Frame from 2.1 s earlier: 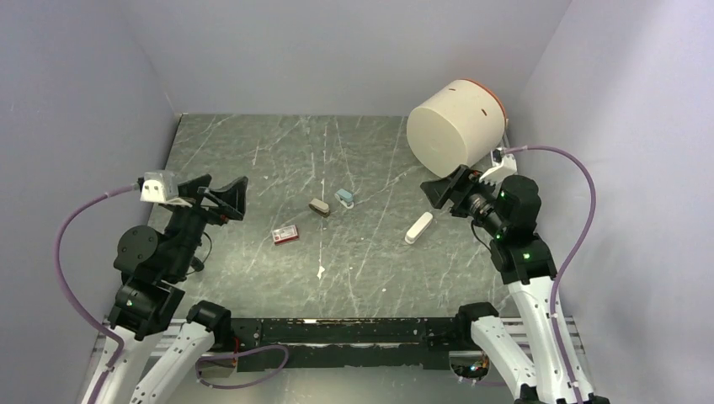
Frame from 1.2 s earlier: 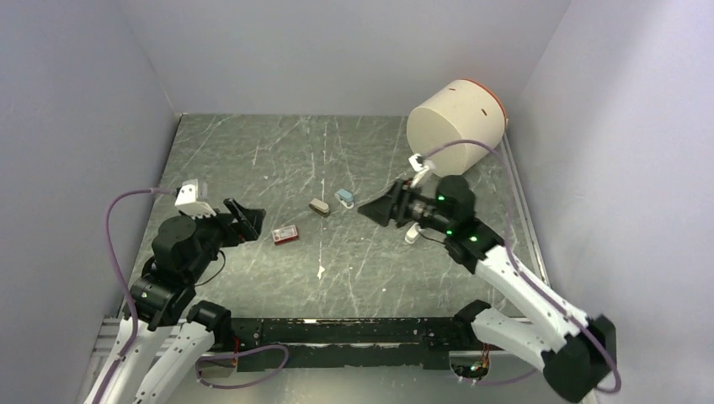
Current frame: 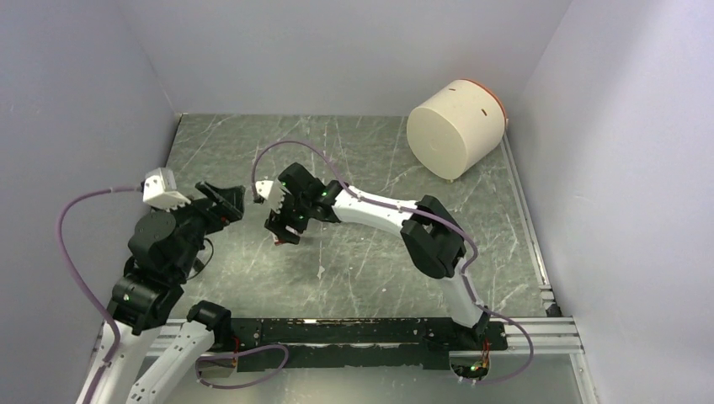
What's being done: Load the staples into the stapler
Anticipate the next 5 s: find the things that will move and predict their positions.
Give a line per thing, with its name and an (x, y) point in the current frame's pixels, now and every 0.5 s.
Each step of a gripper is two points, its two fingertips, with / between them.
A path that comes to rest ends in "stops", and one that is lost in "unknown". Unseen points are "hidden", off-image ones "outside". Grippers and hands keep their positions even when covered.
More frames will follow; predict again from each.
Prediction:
red staple box sleeve: (286, 234) (286, 234) (286, 234) (289, 236) (317, 248) (333, 254) (334, 254) (333, 253) (332, 252) stops
robot's left gripper: (212, 197)/(241, 185) (213, 187)/(241, 174) (218, 187)/(246, 175) (223, 189)/(250, 175) (229, 205)/(253, 189) (274, 245)/(297, 233) (304, 244)/(316, 238) (316, 247)/(322, 245) (321, 250)/(325, 248) stops
robot's right gripper: (280, 241)/(286, 221) (284, 249)/(281, 230) (284, 245)/(281, 226) (284, 241)/(282, 231) (317, 255)/(316, 245) (331, 262)/(333, 245) (331, 260)/(333, 246) (329, 258)/(330, 247) (326, 258)/(327, 247) stops

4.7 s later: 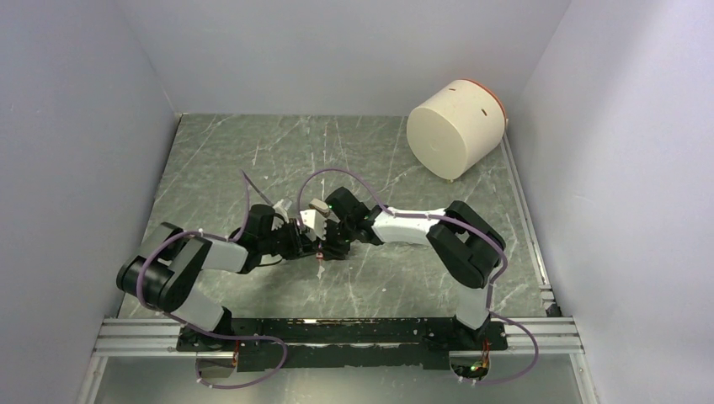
robot's right gripper: (323, 258)/(324, 248) (321, 258)/(322, 248) (321, 258)/(322, 247) (319, 256)/(322, 237) (331, 260)/(332, 243) (331, 256)/(332, 245) (330, 256)/(330, 245) (328, 260)/(328, 250) (335, 251)/(337, 233) (343, 262)/(345, 245) (343, 259)/(344, 248)

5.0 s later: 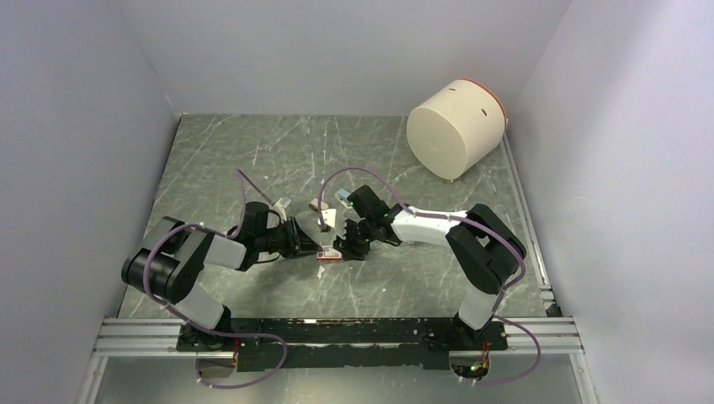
red staple box sleeve: (329, 254) (327, 254) (320, 253) (306, 248) (299, 245) stops
robot's left gripper: (319, 250)/(321, 249) (318, 251)/(318, 251) (311, 250)/(311, 250) (295, 246)/(295, 245) (265, 242)/(282, 234) (265, 232)/(288, 223) (272, 239)/(292, 233) (279, 254)/(294, 249) (277, 252)/(290, 247) (268, 233)/(293, 222) (269, 230)/(294, 219)
robot's right gripper: (343, 259)/(344, 248) (343, 258)/(343, 248) (343, 257)/(343, 248) (343, 257)/(343, 247) (338, 256)/(342, 237) (341, 210)/(357, 201) (348, 255)/(369, 248) (336, 263)/(355, 257) (327, 259)/(342, 254) (323, 219)/(341, 213) (318, 213)/(330, 207)

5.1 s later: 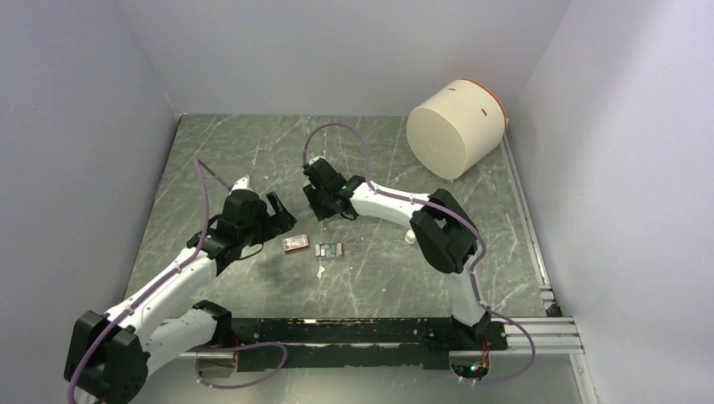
robot's left gripper: (270, 230)/(295, 219) (276, 229)/(300, 219) (293, 226)/(309, 219) (313, 216)/(322, 211) (319, 214)/(323, 213) (322, 218)/(323, 218) (325, 222)/(325, 222) (327, 226)/(328, 226) (322, 225)/(326, 223) (310, 225)/(323, 220) (297, 214)/(319, 207)
robot's right gripper: (319, 213)/(331, 207) (320, 211)/(327, 207) (327, 212)/(333, 210) (326, 215)/(332, 215) (326, 212)/(331, 213) (330, 213)/(335, 214) (332, 207)/(338, 207) (330, 195)/(336, 195) (327, 195)/(339, 195) (343, 190)/(357, 187) (343, 199)/(354, 194)

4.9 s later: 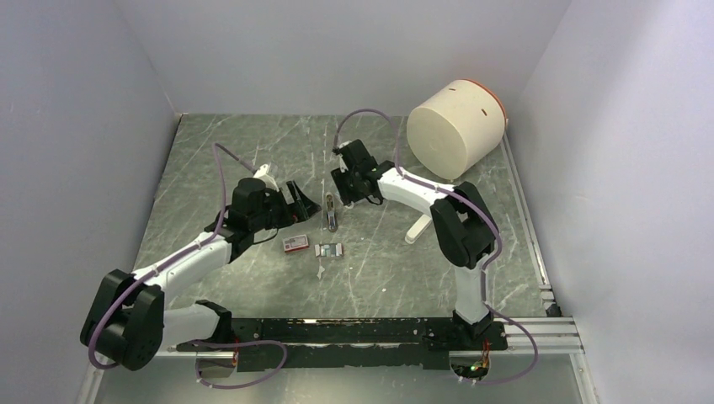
light blue mini stapler: (345, 198) (345, 198) (362, 210) (364, 211) (366, 210) (367, 210) (369, 214) (370, 219) (366, 224) (364, 225) (361, 217)
robot's left gripper: (297, 214)/(319, 207) (298, 217)/(318, 211) (315, 223)/(335, 221) (352, 227)/(360, 226) (356, 224)/(361, 224) (360, 222)/(360, 222) (358, 226)/(358, 226) (356, 236)/(357, 236) (356, 239)/(357, 239) (356, 239)/(357, 240) (344, 237)/(352, 237)
robot's right gripper: (343, 200)/(355, 195) (345, 199)/(350, 197) (361, 209)/(367, 208) (367, 219)/(372, 221) (367, 214)/(372, 217) (368, 215)/(373, 217) (375, 214)/(380, 216) (378, 209)/(384, 213) (364, 218)/(377, 226) (361, 224)/(368, 228) (361, 214)/(368, 216)

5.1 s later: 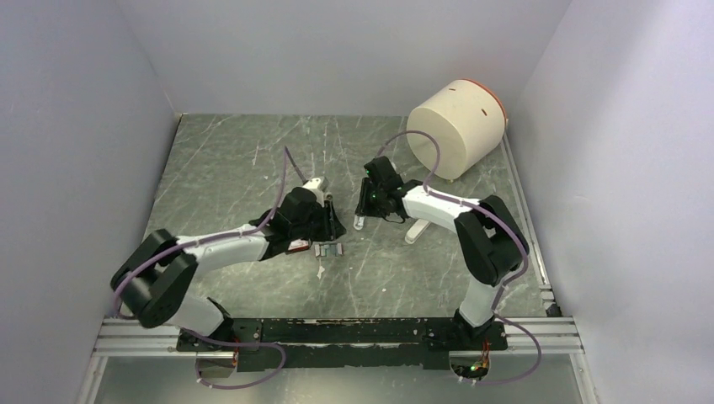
white stapler: (418, 228) (418, 228) (418, 228) (418, 228) (418, 228) (416, 228) (400, 231) (386, 235) (386, 235) hidden (380, 225)
robot's left gripper: (336, 230)/(345, 230) (308, 218)/(321, 217) (305, 222)/(320, 221) (301, 219)/(323, 218) (309, 221)/(334, 223) (314, 226)/(339, 228) (324, 232)/(347, 233) (329, 235)/(351, 234) (329, 235)/(350, 234) (332, 237)/(351, 238) (346, 238)/(361, 235)
robot's right gripper: (358, 212)/(365, 213) (351, 213)/(358, 213) (349, 217)/(363, 216) (381, 201)/(403, 205) (405, 227)/(424, 234) (409, 233)/(418, 237) (391, 237)/(400, 238) (383, 245)/(394, 245) (380, 248)/(396, 247) (382, 244)/(390, 244) (378, 236)/(386, 237)

